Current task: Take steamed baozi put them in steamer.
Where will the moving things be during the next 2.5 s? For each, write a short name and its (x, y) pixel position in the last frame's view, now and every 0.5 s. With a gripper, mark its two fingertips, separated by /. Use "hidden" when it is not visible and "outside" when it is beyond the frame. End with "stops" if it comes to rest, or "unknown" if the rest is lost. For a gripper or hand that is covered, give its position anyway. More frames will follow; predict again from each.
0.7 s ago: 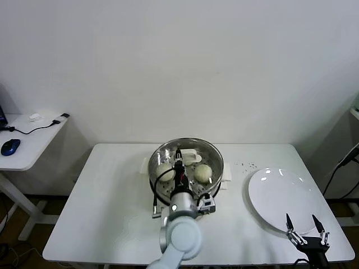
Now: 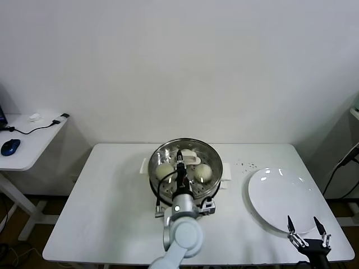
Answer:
robot's left gripper: (177, 151)/(177, 153) (179, 153)/(179, 156) (181, 147)/(184, 160) (171, 143)/(182, 159) (113, 150)/(137, 160) (95, 177)/(118, 179)
robot's right gripper: (315, 217)/(288, 215) (314, 217)/(287, 215) (312, 216)/(286, 215) (309, 213)/(283, 212) (305, 208)/(279, 207) (304, 207)/(278, 207)

